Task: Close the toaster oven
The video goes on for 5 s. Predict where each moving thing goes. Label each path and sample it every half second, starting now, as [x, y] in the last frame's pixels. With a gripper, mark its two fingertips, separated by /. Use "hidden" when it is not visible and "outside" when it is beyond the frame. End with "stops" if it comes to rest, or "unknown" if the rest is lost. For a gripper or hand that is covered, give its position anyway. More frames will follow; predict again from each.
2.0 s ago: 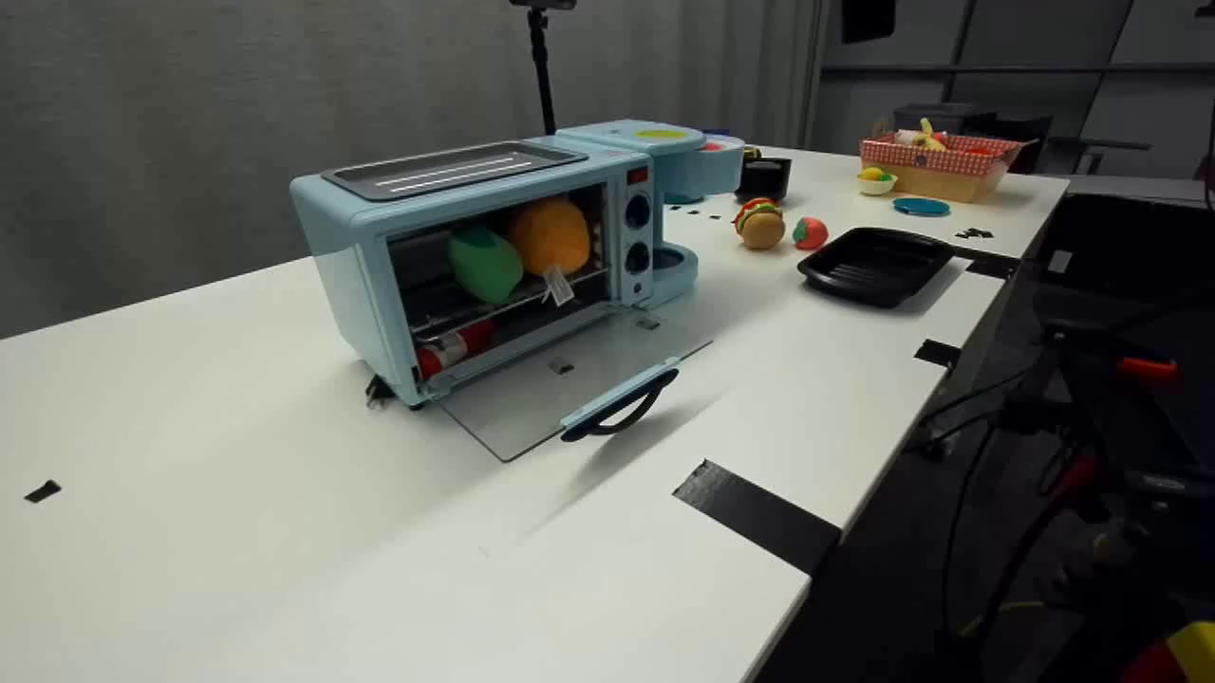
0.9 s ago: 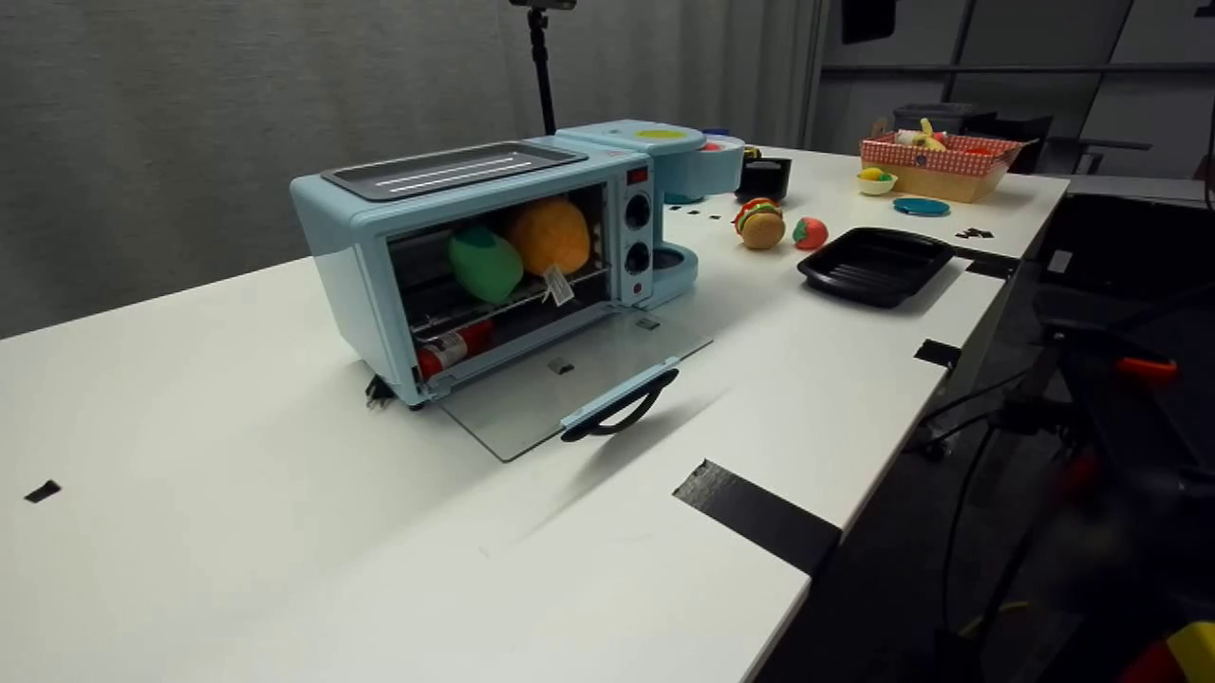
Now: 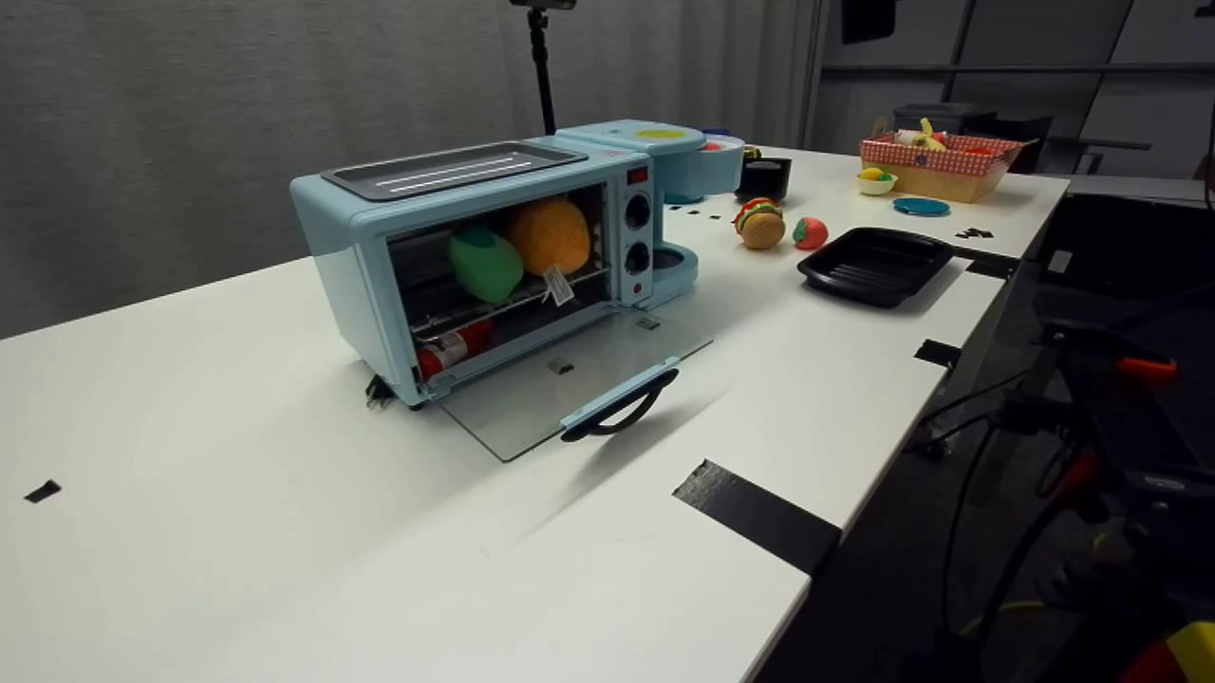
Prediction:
gripper: outside/[865, 34] [859, 33]/[835, 69] [801, 144]/[761, 192] [779, 265]/[714, 320] [746, 336]/[671, 383] [737, 394]/[665, 447] [734, 400]/[662, 454] [733, 394]/[662, 445] [716, 382]/[645, 429] [713, 394]/[646, 445] [694, 378]/[626, 427]

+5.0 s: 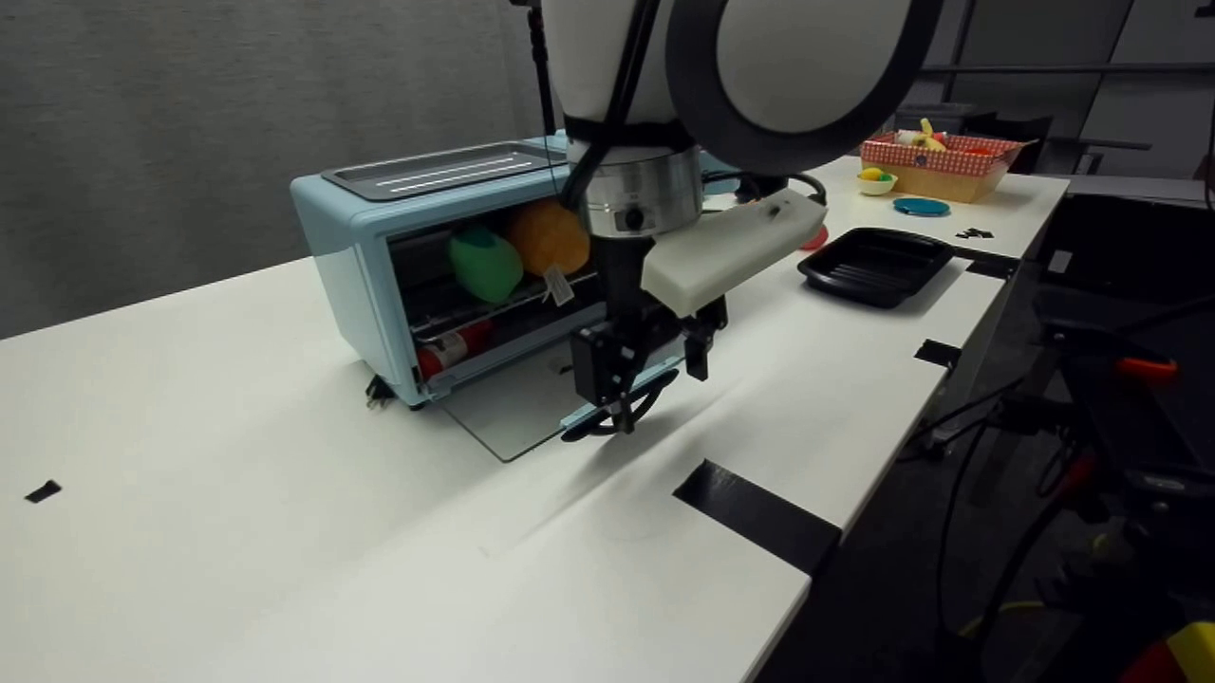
toaster oven glass door: [571, 378] [571, 378] [561, 355] [545, 324] [528, 296] [514, 282] [505, 273] stops
gripper: [694, 378]/[626, 427] [694, 378]/[625, 427] [690, 341]/[616, 391] [675, 290]/[595, 335] [645, 237]/[563, 269] [638, 204]/[558, 228] [638, 199]/[558, 222] [632, 176]/[544, 198] [657, 139]/[562, 164] [695, 101]/[593, 128] [702, 101]/[601, 129]

